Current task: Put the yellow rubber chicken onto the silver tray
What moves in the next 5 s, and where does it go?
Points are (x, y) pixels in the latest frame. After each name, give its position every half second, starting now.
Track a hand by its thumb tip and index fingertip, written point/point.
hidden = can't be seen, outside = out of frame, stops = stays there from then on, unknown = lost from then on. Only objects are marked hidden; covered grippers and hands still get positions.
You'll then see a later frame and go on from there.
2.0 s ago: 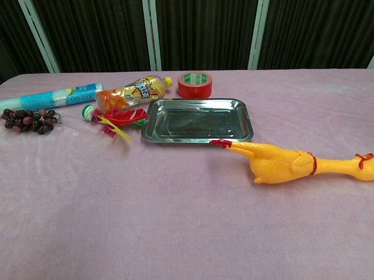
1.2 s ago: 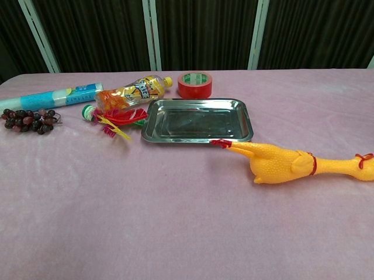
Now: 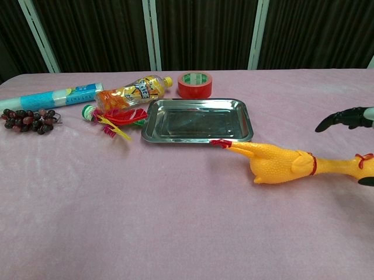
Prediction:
yellow rubber chicken: (300, 164) (301, 163) (300, 163) (300, 162) (302, 154) (303, 138) (286, 128) (265, 117) (259, 111) stops
left robot hand: outside outside outside outside outside (1, 124)/(35, 52) (76, 108)/(106, 47) (155, 122)/(185, 64) (182, 129)/(207, 78) (203, 127)/(226, 85) (208, 139)/(234, 90)
right robot hand: (358, 181)/(316, 131) (334, 183)/(307, 153) (333, 184)/(311, 156) (329, 172)/(315, 155) (333, 162)/(321, 148) (342, 149)/(329, 132) (327, 138)/(313, 119) (306, 125)/(292, 106) (300, 121)/(286, 100) (300, 117)/(286, 97) (300, 114)/(286, 95)

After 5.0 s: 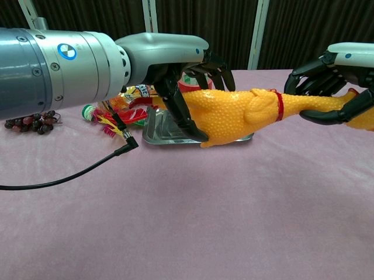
yellow rubber chicken: (261, 111) (256, 105) (252, 101) (252, 101) (251, 100) (251, 99) (251, 100) (250, 102) (248, 104) (246, 108) (245, 109)
left robot hand: (208, 139)/(234, 90) (203, 136)/(230, 83) (212, 127)/(229, 80) (213, 121)/(229, 80) (212, 121)/(230, 77) (213, 118)/(230, 73) (214, 118)/(226, 76) (213, 119)/(225, 78) (210, 124)/(226, 78) (205, 133)/(223, 85) (210, 125)/(219, 91)
right robot hand: (300, 114)/(286, 95) (296, 114)/(283, 93) (292, 110)/(279, 90) (289, 115)/(276, 92) (289, 114)/(276, 92) (288, 116)/(275, 93) (286, 118)/(275, 96) (286, 120)/(275, 96) (284, 120)/(273, 97) (284, 120)/(273, 98) (285, 113)/(273, 94)

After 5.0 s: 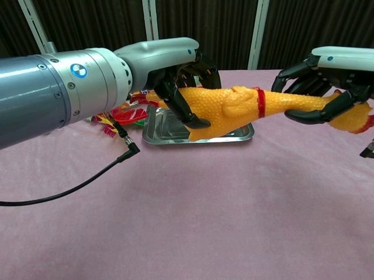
yellow rubber chicken: (245, 109) (246, 102) (254, 93) (255, 88) (247, 81) (223, 85) (214, 97) (210, 105) (206, 109) (211, 121) (212, 119)
left robot hand: (210, 124)/(219, 92) (212, 117)/(220, 86) (205, 122)/(223, 61) (174, 108)/(192, 32) (111, 85)/(128, 15) (54, 99)/(76, 23) (31, 117)/(49, 29) (32, 123)/(48, 40) (29, 127)/(43, 45) (27, 123)/(41, 41) (24, 118)/(37, 37)
right robot hand: (285, 113)/(273, 93) (286, 105)/(275, 85) (293, 104)/(282, 83) (292, 102)/(282, 81) (280, 95)/(273, 76) (250, 93)/(244, 78) (237, 101)/(233, 89) (232, 109)/(228, 96) (228, 112)/(223, 97) (230, 116)/(216, 76) (268, 85)/(257, 50)

